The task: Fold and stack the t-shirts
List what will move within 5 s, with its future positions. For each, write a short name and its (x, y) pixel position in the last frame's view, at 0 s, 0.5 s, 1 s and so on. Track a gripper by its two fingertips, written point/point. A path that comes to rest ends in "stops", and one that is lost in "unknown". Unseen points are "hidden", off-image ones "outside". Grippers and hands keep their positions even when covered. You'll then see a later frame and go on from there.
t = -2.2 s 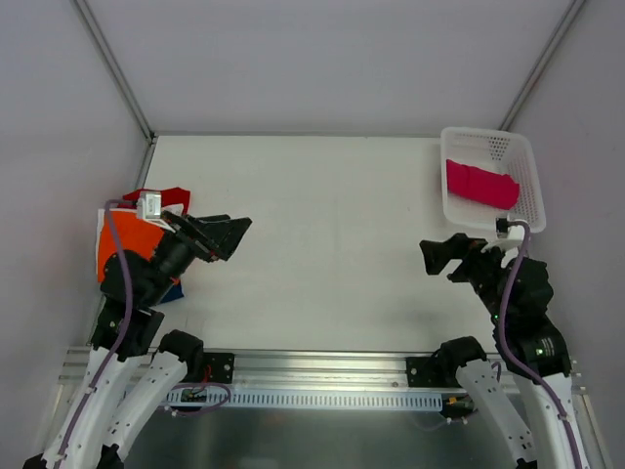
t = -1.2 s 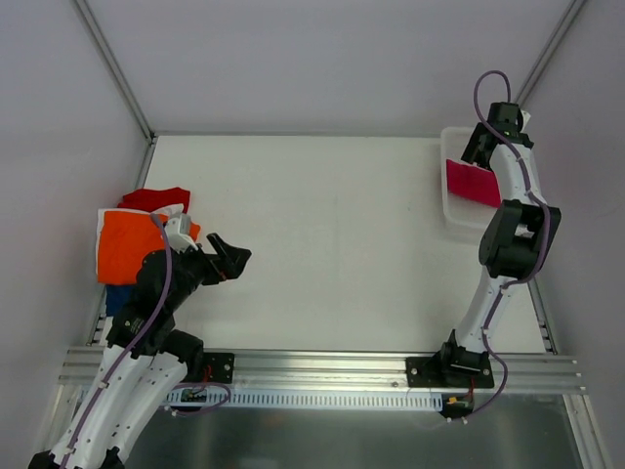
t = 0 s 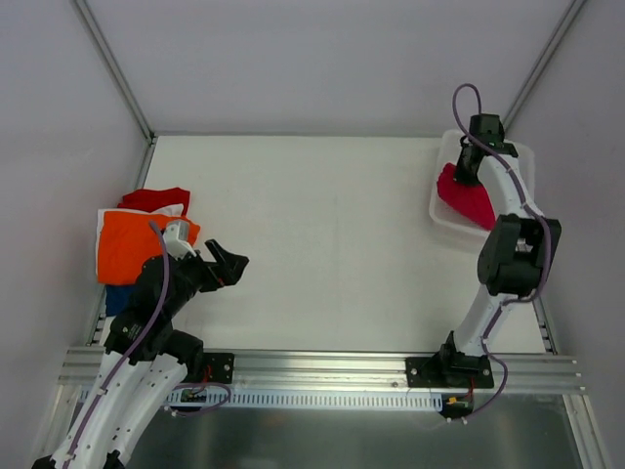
crimson t-shirt: (469, 197) (405, 207) (361, 251) (367, 271) (398, 278) (398, 278) (398, 278) (398, 278) (390, 281) (329, 275) (290, 260)
robot's left gripper: (218, 263)/(246, 257) (219, 267)/(248, 259) (219, 267)/(248, 259) (219, 268)/(248, 259) (220, 268)/(249, 260) (221, 270)/(250, 261) (223, 272)/(251, 264) (225, 274)/(253, 266) (230, 274)/(256, 267) stops
robot's right gripper: (463, 182)/(463, 182) (427, 168)/(428, 168) (379, 231)/(379, 231) (388, 234)/(388, 234) (387, 262)/(422, 255) (334, 279)/(363, 270) (320, 288)/(348, 275) (301, 287)/(328, 272) (326, 281)/(326, 281) (264, 234)/(264, 234) (310, 185)/(310, 185)

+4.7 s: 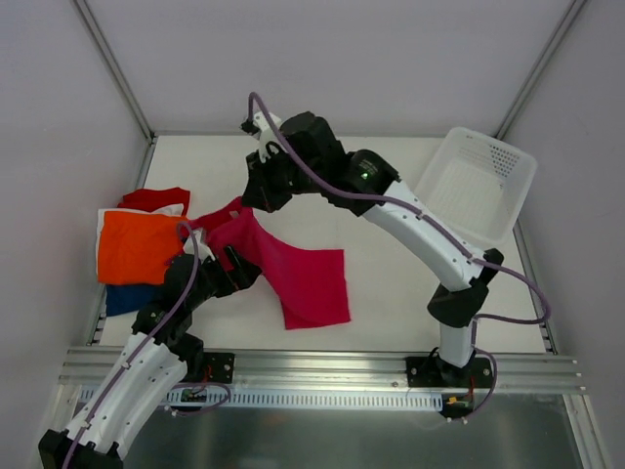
crimson t-shirt: (280, 266) (295, 257) (318, 283) (332, 285) (334, 285) (334, 285) (334, 285) (334, 285) (334, 285) (335, 283) (353, 267)
robot's right gripper: (245, 200)/(245, 200) (362, 207)/(362, 207) (417, 264)/(417, 264) (430, 280)/(460, 285) (429, 278)/(470, 282) (384, 265)/(421, 265) (375, 276)/(405, 277) (371, 271)/(396, 273) (372, 284)/(390, 285) (383, 261)/(383, 261) (396, 186)/(396, 186)

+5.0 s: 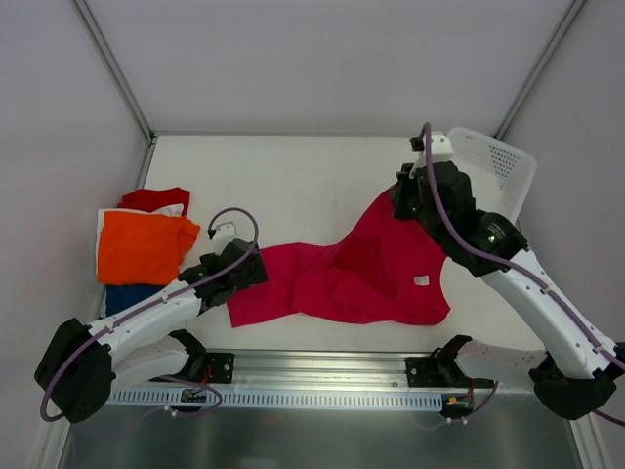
crimson t-shirt: (352, 271) (372, 225) (439, 200) (383, 193) (337, 196) (341, 224) (345, 229) stops
robot's left gripper: (229, 277)/(261, 269) (233, 252)/(264, 243) (240, 251)/(271, 243) (257, 252)/(287, 247) (254, 254)/(285, 250) (271, 220)/(299, 217) (266, 196)/(291, 193) (278, 197)/(300, 195) (282, 196)/(300, 194) (286, 198)/(295, 197) (287, 201)/(288, 201)
robot's right gripper: (393, 190)/(393, 190) (456, 129)/(456, 129) (427, 59)/(427, 59) (409, 31)/(409, 31) (411, 153)/(411, 153) (411, 244)/(411, 244) (418, 258)/(418, 258) stops

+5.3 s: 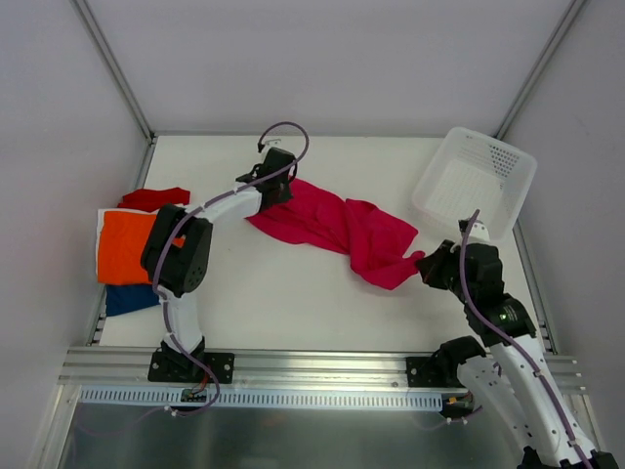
crimson t-shirt: (340, 231) (330, 223) (350, 248) (368, 273) (354, 283) (321, 271) (310, 252) stops
robot's left gripper: (281, 194)/(282, 194) (257, 155)/(258, 155) (179, 159)/(181, 159) (155, 186)/(155, 186) (157, 197)/(158, 197) (208, 177)/(209, 176) (214, 174)/(215, 173) (213, 156)/(214, 156) (190, 159)/(218, 141) (212, 180)/(240, 165) (220, 202)/(248, 188)
robot's right gripper: (418, 262)/(418, 262) (435, 235)/(435, 235) (513, 210)/(513, 210) (605, 218)/(605, 218) (529, 168)/(529, 168) (425, 153)/(425, 153) (380, 147)/(380, 147) (380, 134)/(380, 135) (377, 143)/(407, 145) (399, 159)/(399, 159) (423, 196)/(423, 196)

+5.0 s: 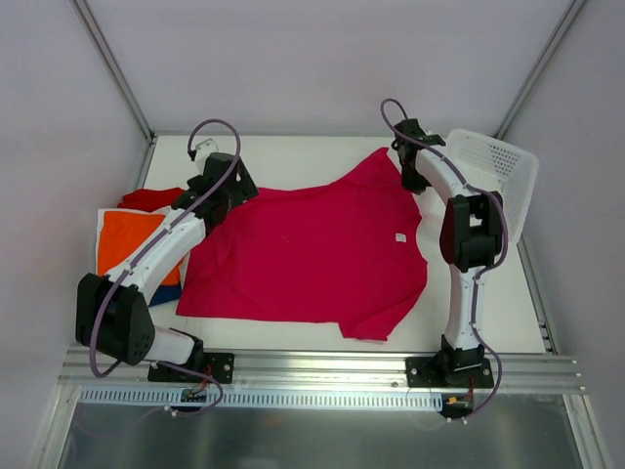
crimson t-shirt: (310, 251) (310, 251) (310, 251) (310, 251) (310, 251) (310, 251) (310, 251) (313, 253) (328, 257) (345, 260) (345, 260)
white plastic basket: (481, 186) (497, 192) (502, 193) stops
robot's left gripper: (220, 200)/(248, 186) (212, 213)/(240, 198) (212, 224)/(243, 210) (211, 208)/(240, 193) (214, 220)/(242, 205) (268, 226)/(281, 222) (265, 235)/(279, 232) (263, 240)/(283, 235) (259, 239)/(280, 234) (252, 240)/(274, 235) (238, 198)/(262, 189)
robot's right gripper: (421, 193)/(421, 193) (452, 221)/(452, 221) (430, 214)/(432, 214) (377, 177)/(385, 179) (362, 167)/(375, 172) (378, 200)/(384, 202) (382, 224)/(382, 224) (394, 245)/(394, 245) (413, 255)/(413, 255) (431, 257)/(431, 257) (412, 220)/(439, 224)

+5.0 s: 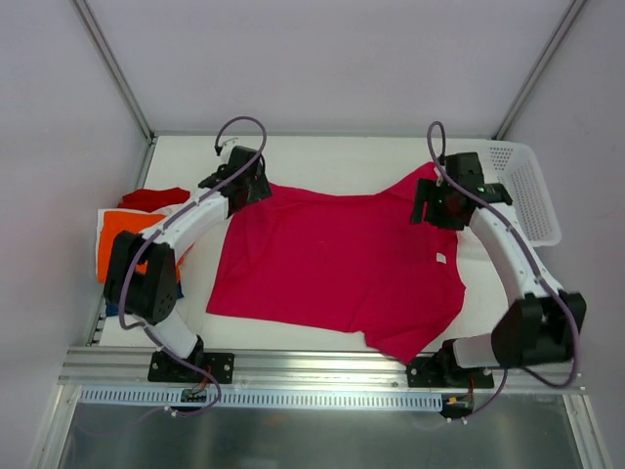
crimson t-shirt: (345, 260) (345, 260) (345, 260) (345, 260) (345, 260) (345, 260) (345, 260) (345, 259) (342, 255) (332, 246) (330, 245)
robot's left gripper: (239, 200)/(263, 191) (240, 200)/(263, 194) (240, 200)/(261, 194) (243, 199)/(261, 193) (243, 200)/(261, 194) (244, 200)/(262, 194) (250, 199)/(265, 194) (255, 193)/(256, 193) (251, 184)/(252, 183) (253, 142)/(254, 142) (247, 158)/(252, 158)
robot's right gripper: (412, 222)/(438, 226) (414, 230)/(443, 233) (413, 239)/(441, 242) (413, 240)/(441, 243) (411, 243)/(439, 246) (410, 244)/(438, 248) (410, 246)/(436, 250) (410, 250)/(434, 253) (409, 252)/(432, 255) (401, 237)/(425, 243) (397, 186)/(421, 193)

